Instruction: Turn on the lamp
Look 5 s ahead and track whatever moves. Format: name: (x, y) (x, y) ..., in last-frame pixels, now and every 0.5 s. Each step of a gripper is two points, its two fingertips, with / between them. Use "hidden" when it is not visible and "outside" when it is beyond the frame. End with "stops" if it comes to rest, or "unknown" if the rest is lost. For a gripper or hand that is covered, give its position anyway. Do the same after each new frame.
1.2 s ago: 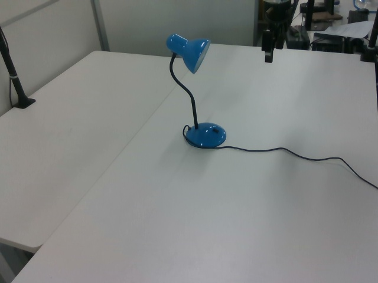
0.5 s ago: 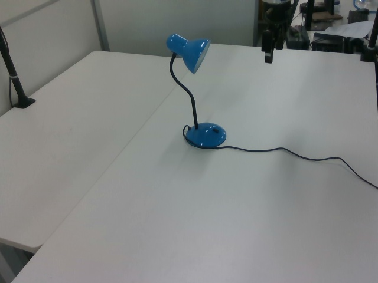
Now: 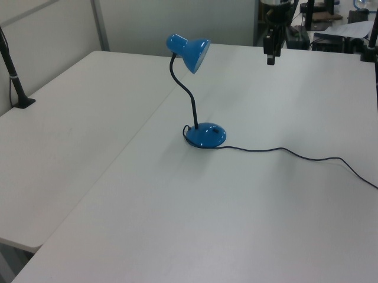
gripper: (277, 56)/(271, 64) (274, 63)/(274, 63) (257, 86)/(257, 86) (240, 105)/(240, 105) (229, 118)/(229, 118) (221, 123)/(221, 124) (220, 127)/(220, 127) (218, 129)/(218, 129) (214, 125)/(214, 125) (215, 126)/(215, 126) (215, 128)/(215, 128)

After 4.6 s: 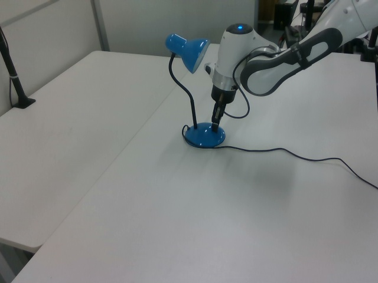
gripper: (215, 127)/(215, 127) (215, 128)/(215, 128) (214, 128)/(214, 128) (213, 125)/(213, 125) (216, 121)/(216, 121) (242, 102)/(242, 102) (271, 67)/(269, 71) (279, 52)/(271, 65) (280, 47)/(272, 60) stops

